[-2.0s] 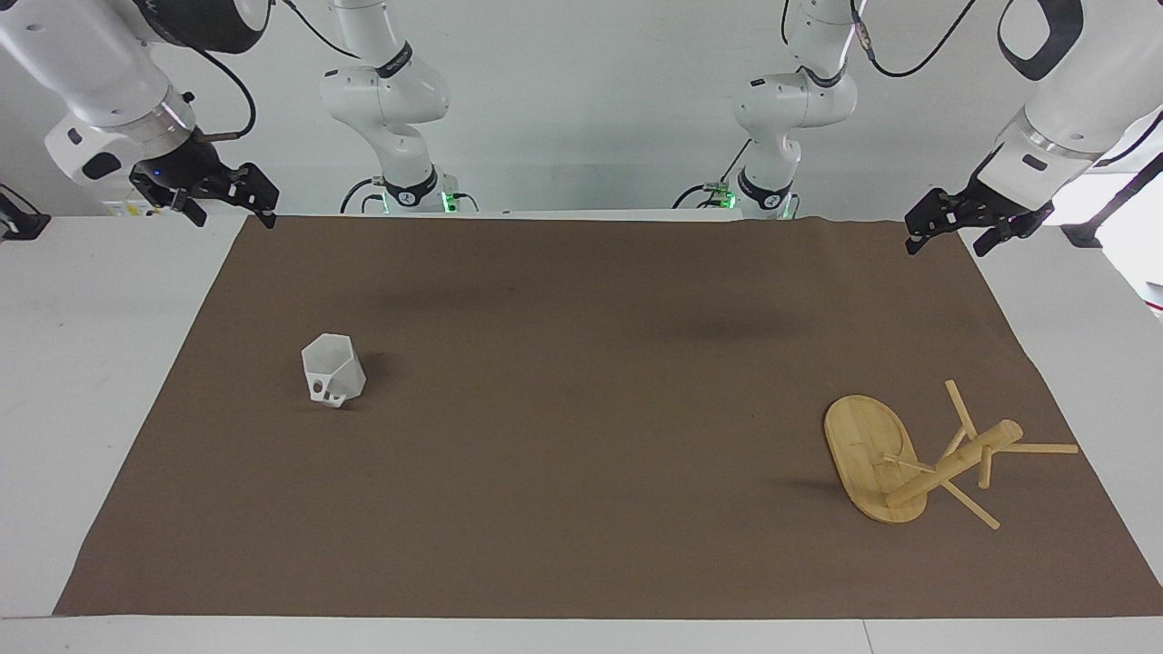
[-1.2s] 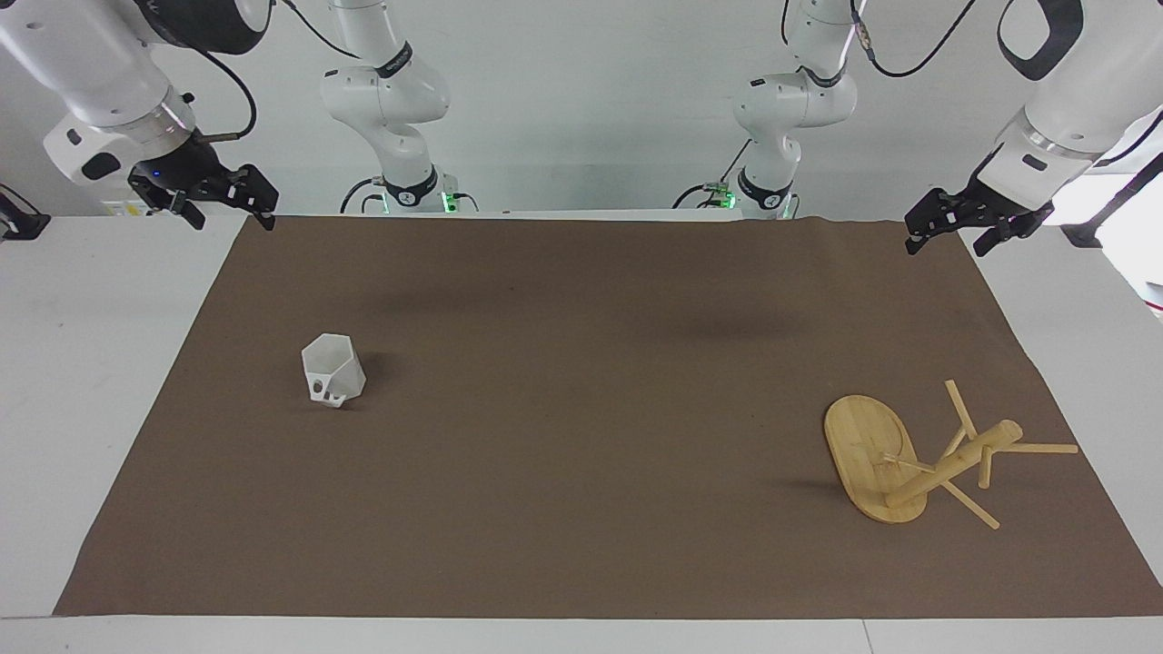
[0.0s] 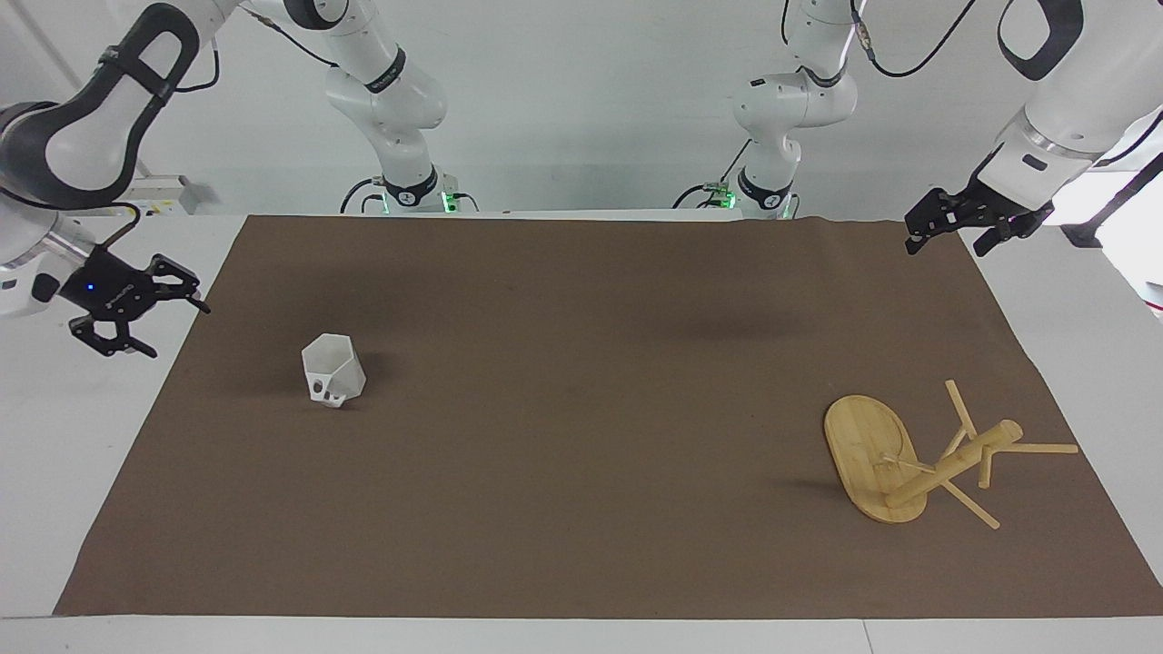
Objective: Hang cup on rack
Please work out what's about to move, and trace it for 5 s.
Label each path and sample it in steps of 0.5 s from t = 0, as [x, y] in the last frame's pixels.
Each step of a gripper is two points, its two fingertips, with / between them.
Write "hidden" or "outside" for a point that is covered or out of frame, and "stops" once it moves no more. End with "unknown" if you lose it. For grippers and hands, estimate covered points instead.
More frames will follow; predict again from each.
white faceted cup: [333, 369] [333, 369] [333, 369] [333, 369] [333, 369] [333, 369] [333, 369] [334, 368] [342, 366] [397, 374] [515, 392]
robot's right gripper: [160, 356]/[205, 313] [212, 367]/[235, 317] [286, 387]/[296, 340] [305, 387]/[314, 343] [312, 387]/[321, 343] [315, 390]/[325, 346] [327, 394]/[336, 350] [335, 393]/[345, 350] [353, 390]/[360, 354] [401, 403]/[405, 366] [533, 423]/[540, 382]

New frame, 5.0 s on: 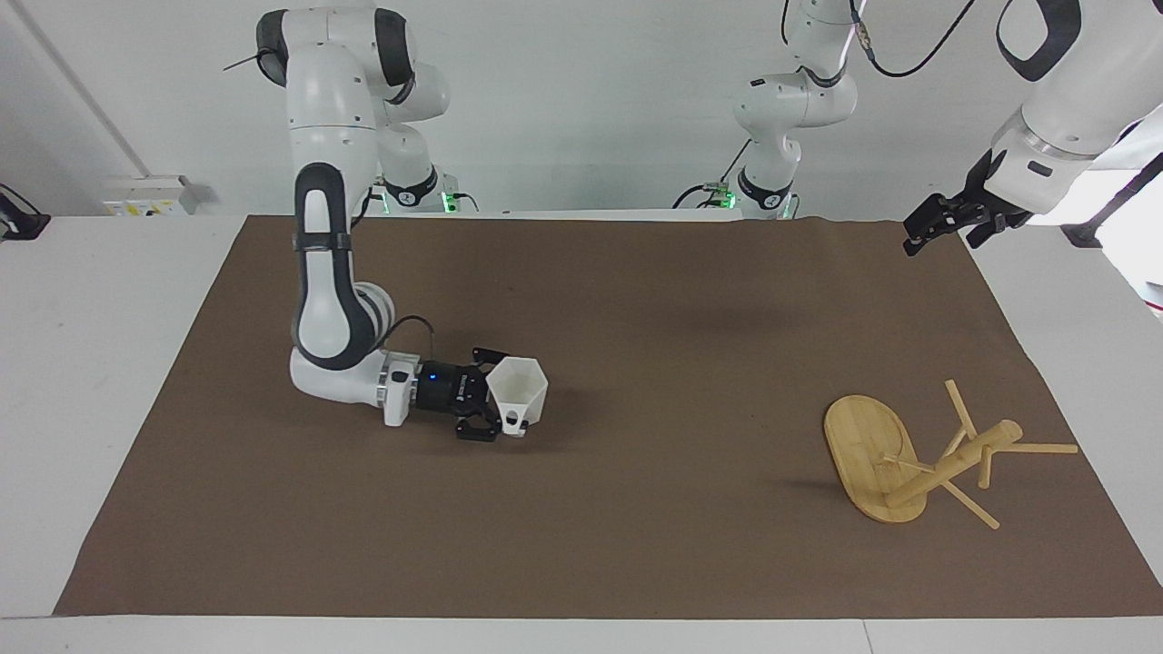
white faceted cup: [516, 392] [624, 364] [684, 332] [699, 327] [701, 327] [700, 328] [697, 331] [703, 337] [728, 356] [754, 392] [797, 419]
robot's left gripper: [913, 250]/[971, 241] [879, 276]/[934, 261] [800, 294]/[856, 280] [725, 302]/[783, 296] [718, 317]/[767, 312] [724, 322]/[728, 321] [723, 324]/[728, 324] [725, 328]/[729, 327] [754, 342]/[756, 341] [778, 374]/[780, 373] [825, 396]/[827, 395]
robot's right gripper: [534, 423]/[541, 382] [637, 396]/[639, 355] [691, 364]/[691, 327] [706, 357]/[707, 322] [706, 357]/[708, 321] [704, 359]/[707, 323] [699, 365]/[705, 320] [664, 366]/[675, 319] [549, 372]/[558, 328] [429, 377]/[433, 334] [362, 355]/[360, 309]

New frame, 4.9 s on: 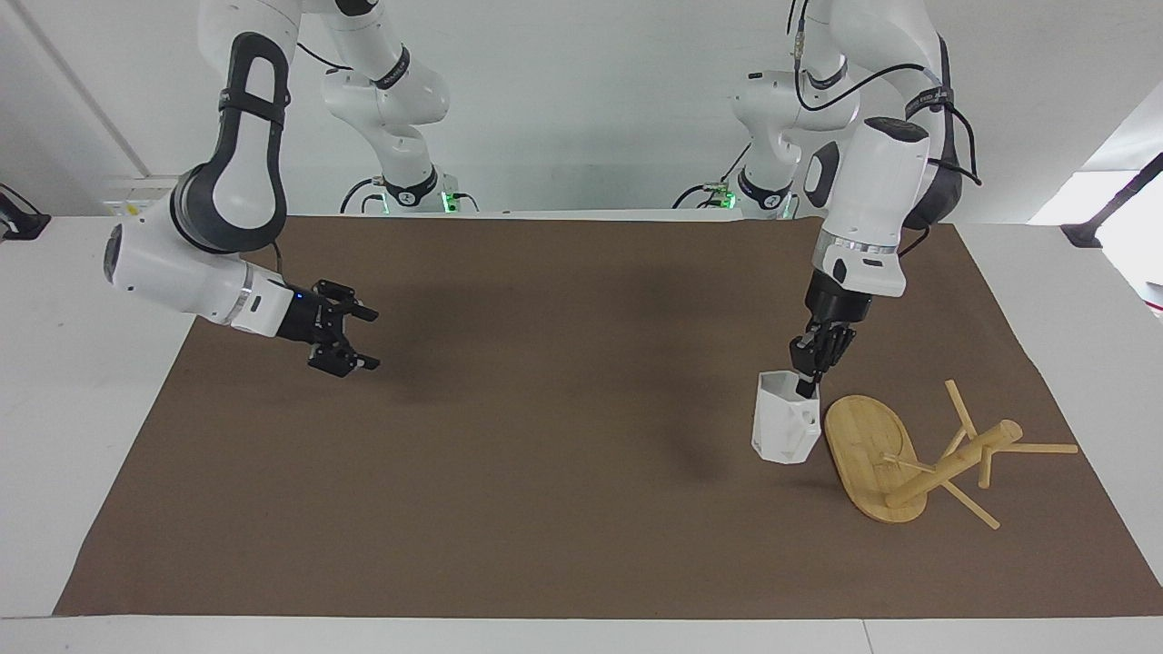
white faceted cup: [785, 416] [831, 426] [839, 436] [837, 447] [847, 452] [859, 454] [871, 454] [883, 455] [892, 474] stops
robot's left gripper: [807, 395]/[808, 394] [849, 400]/[851, 399] [852, 411]/[853, 411] [847, 424]/[848, 424] [854, 426]/[855, 425] [871, 427]/[872, 427] [876, 427]/[876, 427] [889, 428]/[890, 427] [892, 430]/[894, 423] [892, 431]/[896, 423] [902, 392]/[906, 380]
robot's right gripper: [377, 364]/[375, 319] [313, 329]/[324, 276] [294, 293]/[330, 244] [238, 264]/[300, 235] [204, 230]/[269, 224] stops

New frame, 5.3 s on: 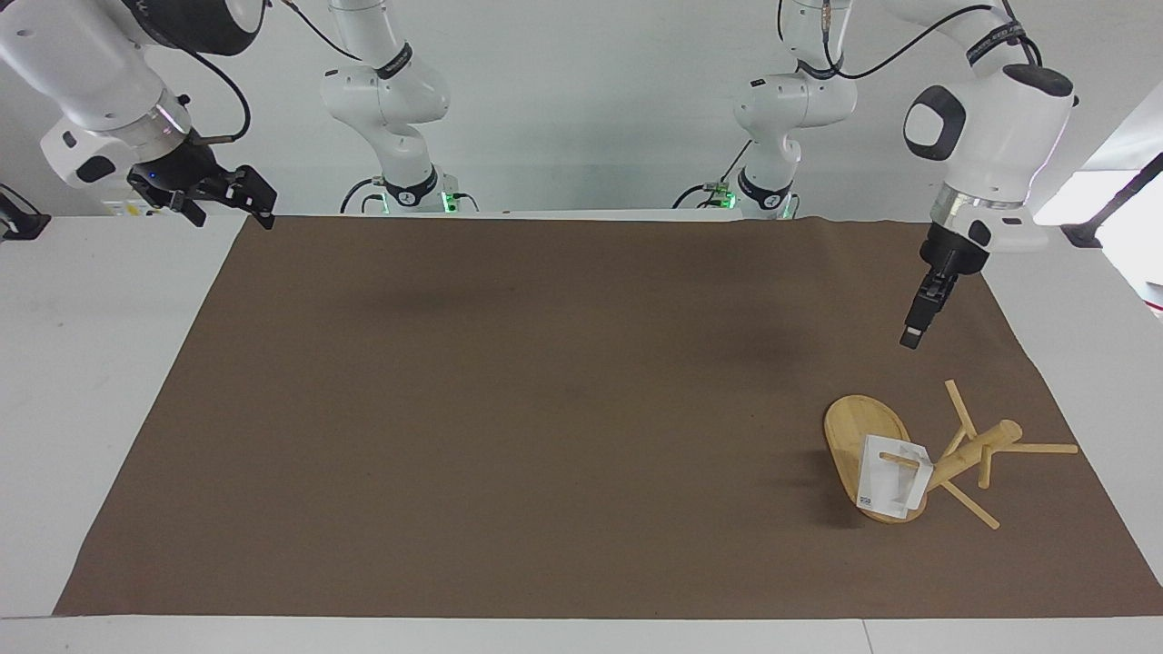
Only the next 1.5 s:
robot's left gripper: [912, 342]/[923, 323] [923, 271]/[966, 254] [934, 259]/[990, 250] [923, 281]/[984, 276]

